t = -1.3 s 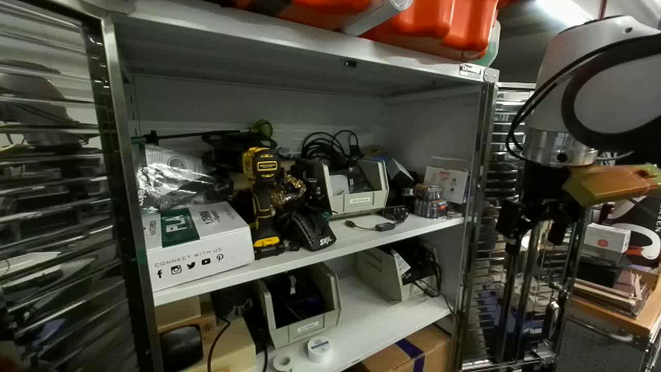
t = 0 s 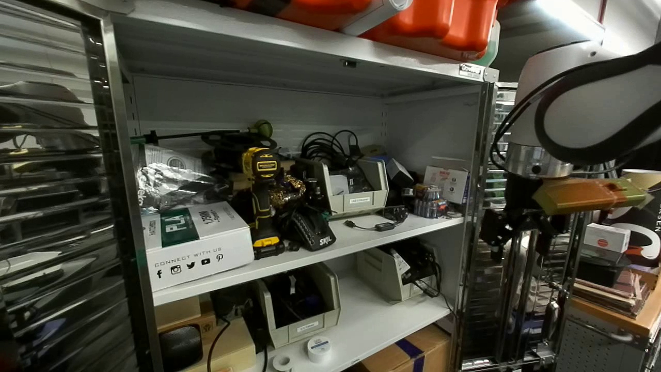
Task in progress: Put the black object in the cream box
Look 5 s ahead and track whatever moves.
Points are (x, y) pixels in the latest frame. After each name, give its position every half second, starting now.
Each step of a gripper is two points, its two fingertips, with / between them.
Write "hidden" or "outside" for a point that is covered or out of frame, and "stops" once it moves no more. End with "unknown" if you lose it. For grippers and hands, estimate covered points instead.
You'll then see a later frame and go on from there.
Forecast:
black adapter with short cable: (374, 225) (374, 225) (374, 225) (374, 225) (374, 225) (378, 225) (392, 225) (408, 222) (413, 217) (397, 192) (374, 162)
gripper: (539, 253)/(497, 261) (476, 242)/(435, 237) (431, 224)/(397, 213) (409, 224)/(379, 214) (405, 230)/(376, 221) (404, 233)/(381, 229) (408, 233)/(396, 232) (431, 231)/(418, 231) (429, 219)/(415, 217) (407, 196)/(396, 190) (379, 147)/(370, 139)

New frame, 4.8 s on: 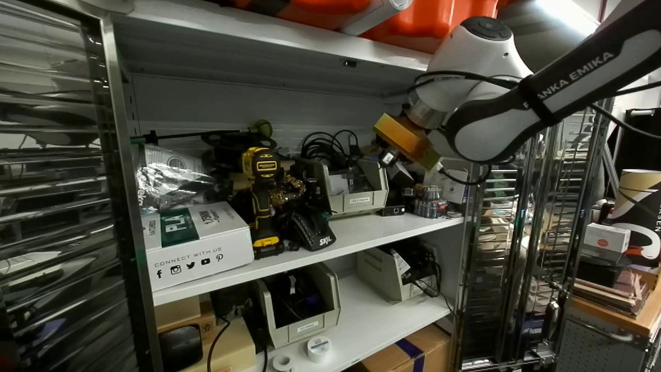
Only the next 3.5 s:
black adapter with short cable: (383, 164) (360, 158) hidden hidden (350, 179) stops
gripper: (391, 165)/(381, 158) (368, 131)/(359, 124) (354, 153)/(345, 148) (360, 163)/(342, 156) (379, 169)/(351, 161) (401, 210)/(370, 204) (411, 254)/(375, 252) (438, 257)/(401, 258)

